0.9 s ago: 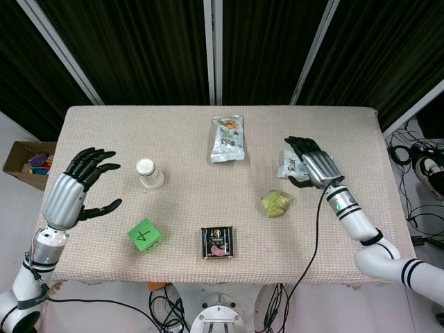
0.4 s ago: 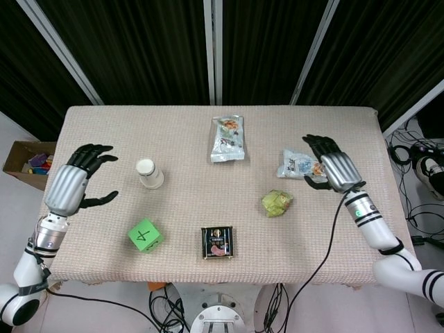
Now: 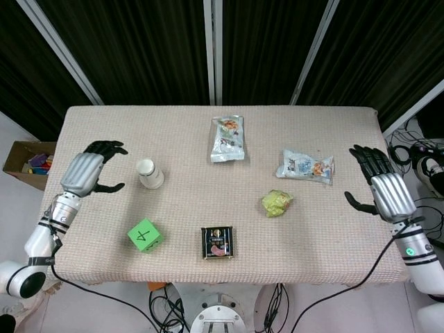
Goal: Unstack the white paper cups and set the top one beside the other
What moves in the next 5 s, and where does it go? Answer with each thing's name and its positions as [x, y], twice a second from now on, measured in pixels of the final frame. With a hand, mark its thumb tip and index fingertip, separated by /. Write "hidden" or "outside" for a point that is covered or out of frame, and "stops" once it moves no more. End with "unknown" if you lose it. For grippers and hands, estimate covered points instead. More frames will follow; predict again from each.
white paper cup: [149, 173] [149, 173] [149, 173] [149, 173] [149, 173] [147, 166] [153, 159] [168, 170] [175, 176] stops
left robot hand: [123, 185]/[127, 153] [139, 180]/[145, 153] [146, 178]/[152, 155] [145, 176]/[151, 157] [145, 176]/[150, 157] [141, 169]/[147, 150] [148, 164]/[153, 144] [164, 174]/[170, 155] [173, 180]/[179, 162] stops
right robot hand: [345, 193]/[350, 149] [348, 211]/[350, 169] [350, 210]/[352, 169] [352, 211]/[355, 170] [354, 212]/[358, 170] [355, 212]/[359, 170] [361, 214]/[366, 173] [362, 215]/[368, 174] stops

